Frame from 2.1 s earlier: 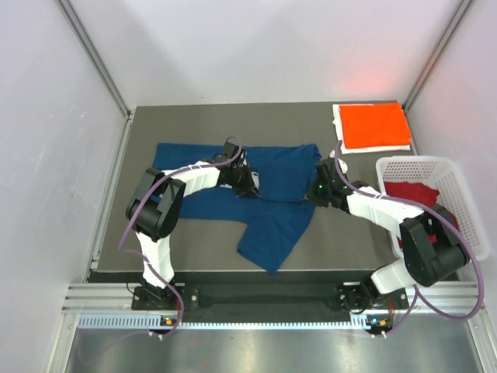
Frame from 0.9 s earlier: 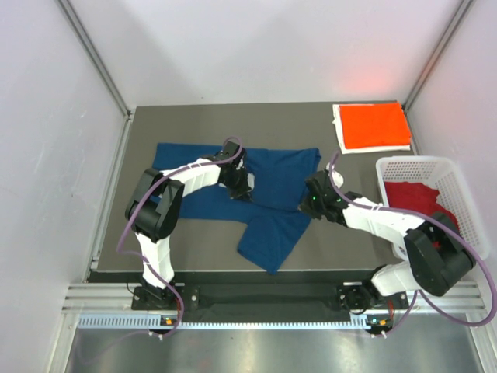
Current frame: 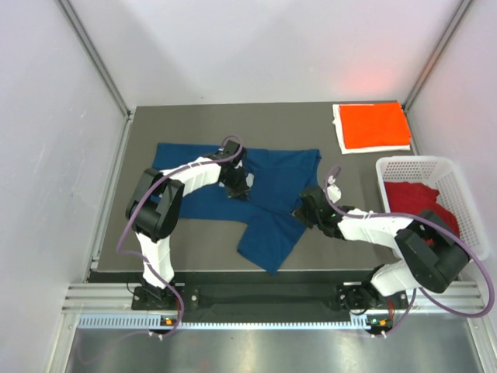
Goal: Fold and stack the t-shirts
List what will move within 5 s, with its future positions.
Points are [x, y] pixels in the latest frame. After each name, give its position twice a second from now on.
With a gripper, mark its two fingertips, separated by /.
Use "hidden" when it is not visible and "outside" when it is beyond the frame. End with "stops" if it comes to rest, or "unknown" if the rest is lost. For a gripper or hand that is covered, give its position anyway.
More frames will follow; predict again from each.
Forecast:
robot's left gripper: [247, 199]/[247, 199] [240, 196]/[245, 194] [210, 165]/[217, 162] [176, 155]/[182, 150] [171, 151]/[177, 145] [167, 145]/[174, 139] [164, 148]/[172, 141] [166, 156]/[175, 149] [162, 162]/[171, 156] stops
robot's right gripper: [292, 212]/[292, 212] [296, 203]/[305, 209] [312, 164]/[321, 167] [310, 156]/[318, 159] [316, 156]/[316, 156] [317, 148]/[317, 148] [323, 144]/[328, 145] [291, 175]/[292, 176] [291, 198]/[292, 198] [298, 198]/[299, 199] [284, 203]/[289, 204]

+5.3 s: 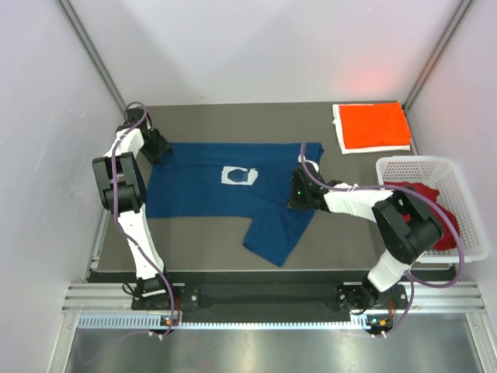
robot's left gripper: [164, 162]/[172, 155] [161, 162]/[170, 155] [161, 162]/[170, 155] [153, 171]/[165, 162] [146, 210]/[156, 199] [147, 220]/[157, 207] [146, 220]/[155, 207] [145, 220]/[154, 208] [141, 222]/[151, 207] [140, 229]/[151, 214] [143, 222]/[145, 219]
robot's right gripper: [288, 205]/[289, 205] [294, 204]/[294, 204] [295, 206]/[297, 206] [290, 207]/[300, 208] [271, 262]/[279, 257] [267, 274]/[274, 264] [273, 268]/[280, 259] [276, 267]/[277, 266] [274, 259]/[274, 259] [277, 251]/[280, 248] [275, 261]/[281, 253]

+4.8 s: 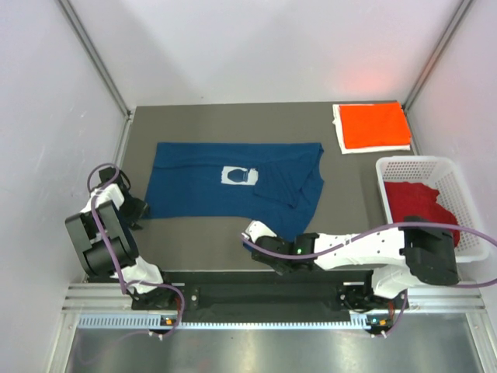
blue t-shirt: [241, 188] [241, 188] [241, 187] [240, 186] [240, 186] [240, 185] [240, 184] [240, 182] [238, 177] [237, 173] [237, 171]
robot's left gripper: [141, 227]/[148, 217] [145, 219]/[145, 219] [146, 214]/[146, 214] [142, 206]/[142, 206] [139, 217]/[144, 208] [140, 223]/[145, 215] [139, 217]/[142, 209] [140, 212]/[140, 212] [142, 188]/[142, 188] [146, 175]/[146, 175] [150, 172]/[150, 172]
robot's right gripper: [276, 259]/[282, 252] [276, 263]/[281, 255] [280, 258]/[280, 258] [281, 237]/[281, 237] [282, 238]/[282, 238] [280, 236]/[280, 236] [279, 233]/[279, 233] [280, 226]/[280, 226] [306, 192]/[306, 192] [313, 161]/[313, 161] [314, 158]/[314, 158]

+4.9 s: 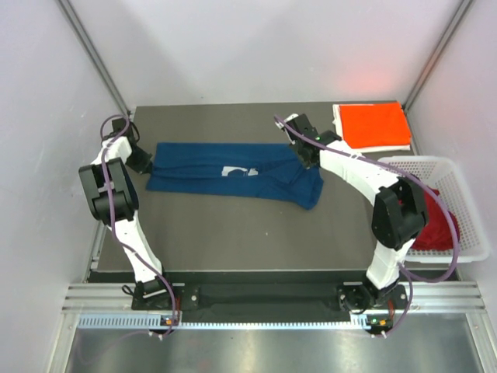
robot's left gripper: [150, 172]/[150, 172] [149, 170]/[149, 170] [146, 172]/[150, 167] [147, 166]/[153, 159] [160, 184]/[167, 178] [160, 184]/[166, 178] [160, 186]/[167, 180] [160, 186]/[166, 180] [159, 186]/[166, 180] [153, 194]/[160, 188] [160, 184]/[168, 178]
robot's right gripper: [314, 159]/[314, 159] [313, 152]/[313, 152] [313, 152]/[313, 152] [313, 153]/[313, 153] [313, 152]/[313, 152] [305, 153]/[314, 147] [306, 181]/[320, 179] [304, 195]/[316, 193] [313, 200]/[313, 200] [320, 216]/[322, 217] [323, 201]/[328, 203]

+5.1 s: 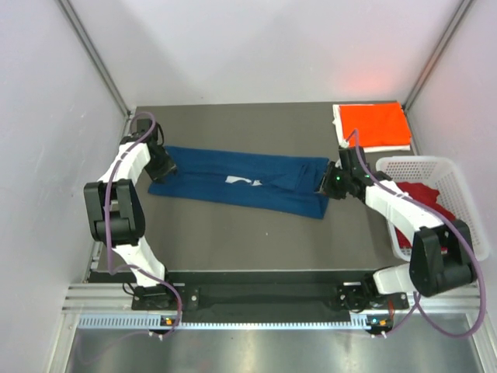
robot's left gripper: [165, 182]/[174, 176] [169, 186]/[178, 181] [194, 183]/[203, 179] [194, 186]/[204, 182] [194, 185]/[204, 181] [194, 185]/[204, 181] [194, 185]/[203, 181] [193, 185]/[203, 180] [193, 185]/[203, 181] [200, 185]/[210, 181] [211, 188]/[221, 184]
robot's right gripper: [315, 192]/[319, 193] [318, 206]/[323, 208] [298, 182]/[305, 186] [289, 182]/[296, 187] [292, 183]/[295, 186] [286, 171]/[286, 171] [278, 159]/[278, 159] [273, 156]/[273, 156] [268, 157]/[268, 157] [280, 154]/[288, 155] [302, 162]/[307, 163]

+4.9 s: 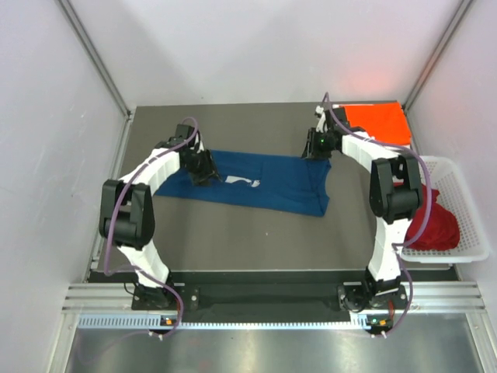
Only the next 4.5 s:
robot's left gripper: [211, 185]/[221, 180] [210, 189]/[219, 185] [209, 189]/[218, 184] [209, 189]/[218, 184] [206, 187]/[216, 182] [193, 173]/[203, 168] [169, 180]/[178, 174] [162, 176]/[171, 170] [158, 162]/[167, 155] [155, 163]/[161, 159]
robot's right gripper: [302, 159]/[307, 159] [303, 165]/[308, 166] [305, 164]/[305, 164] [304, 158]/[304, 158] [307, 160]/[313, 161] [307, 187]/[310, 187] [321, 207]/[324, 207] [328, 207]/[331, 208] [325, 195]/[330, 196] [304, 188]/[310, 190]

